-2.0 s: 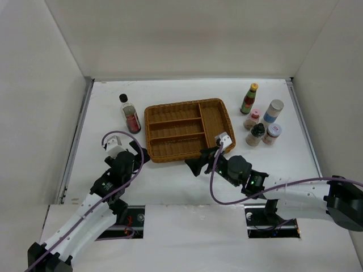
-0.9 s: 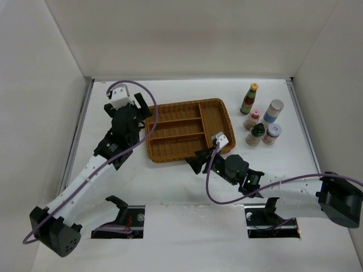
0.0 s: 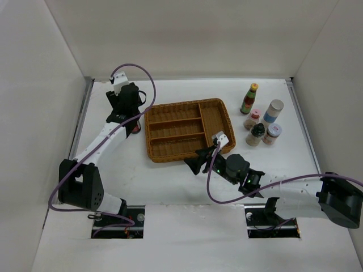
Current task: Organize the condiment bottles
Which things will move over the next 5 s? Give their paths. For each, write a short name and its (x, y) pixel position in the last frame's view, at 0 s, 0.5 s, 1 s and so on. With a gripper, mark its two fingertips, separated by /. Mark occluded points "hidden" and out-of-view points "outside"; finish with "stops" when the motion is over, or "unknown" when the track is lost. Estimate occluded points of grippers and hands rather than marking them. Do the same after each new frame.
clear bottle with black cap and red label: (130, 115) (129, 114) hidden (156, 104) stops
robot's left gripper: (119, 101)/(131, 97) (119, 98)/(125, 96) (127, 81)/(134, 79) (148, 80)/(155, 79) (149, 79)/(156, 78) (148, 87)/(154, 86) (147, 99)/(162, 96) (134, 99)/(156, 93) (122, 142)/(141, 133) (116, 156)/(130, 143) (123, 154)/(137, 143)
robot's right gripper: (184, 159)/(195, 151) (184, 159)/(194, 151) (184, 158)/(195, 151) (186, 155)/(197, 148) (186, 155)/(197, 148) (186, 155)/(197, 148) (186, 155)/(198, 148) (188, 155)/(200, 147) (214, 123)/(218, 123) (242, 81)/(260, 87) (248, 86)/(261, 90)

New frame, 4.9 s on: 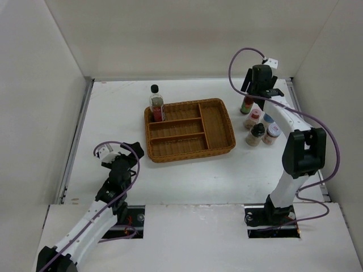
sauce bottle with yellow cap: (249, 100) (229, 101) (208, 102) (186, 104) (180, 105) (175, 105) (173, 105) (172, 107) stops
robot's right gripper: (248, 86)/(262, 91) (251, 87)/(258, 89) (239, 71)/(247, 72) (182, 88)/(190, 87) (170, 90)/(178, 88) (168, 89)/(175, 87) (168, 88)/(176, 87) (169, 98)/(176, 96) (166, 105)/(181, 102) (241, 86)/(260, 92) (266, 102)/(285, 110)

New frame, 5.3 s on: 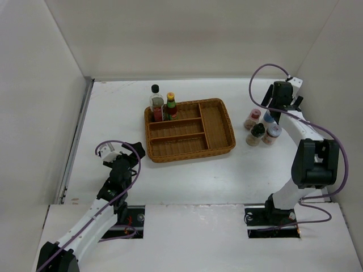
shaker with blue label: (272, 113) (274, 105) (212, 94) (196, 102) (188, 108) stops
spice jar with black cap: (255, 135) (255, 135) (255, 135) (255, 135) (255, 135) hidden (255, 135) hidden hidden (161, 126) (161, 127)
robot's right gripper: (270, 103)/(287, 111) (273, 96)/(286, 102) (209, 85)/(223, 86) (185, 97)/(197, 96) (182, 103)/(198, 101) (223, 98)/(243, 100) (248, 123)/(266, 130) (253, 125)/(265, 131) (198, 109)/(212, 109) (156, 122)/(169, 118) (155, 127)/(170, 122)

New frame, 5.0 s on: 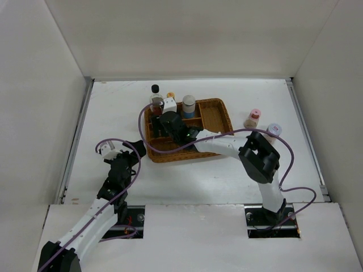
spice jar with pink cap: (252, 120) (252, 120) (252, 120) (252, 120) (236, 113) (208, 111) (189, 121) (177, 127) stops
robot's right gripper: (154, 127)/(170, 122) (215, 102)/(233, 105) (249, 110)/(267, 116) (247, 107)/(263, 112) (250, 109)/(260, 112) (190, 108)/(200, 107) (175, 118)/(185, 116) (174, 122)/(191, 118) (266, 116)/(284, 127) (265, 130)/(278, 137) (247, 116)/(261, 121)

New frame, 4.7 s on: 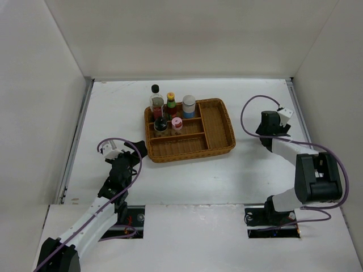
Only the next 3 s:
robot's left gripper: (128, 151)/(142, 141) (128, 151)/(142, 141) (128, 151)/(142, 141) (127, 151)/(141, 141) (126, 152)/(140, 142) (118, 158)/(132, 145) (115, 152)/(129, 138)
robot's right gripper: (265, 130)/(277, 136) (225, 111)/(240, 113) (187, 122)/(200, 120) (184, 125)/(200, 123) (217, 106)/(236, 110) (253, 127)/(265, 139) (251, 123)/(262, 135)

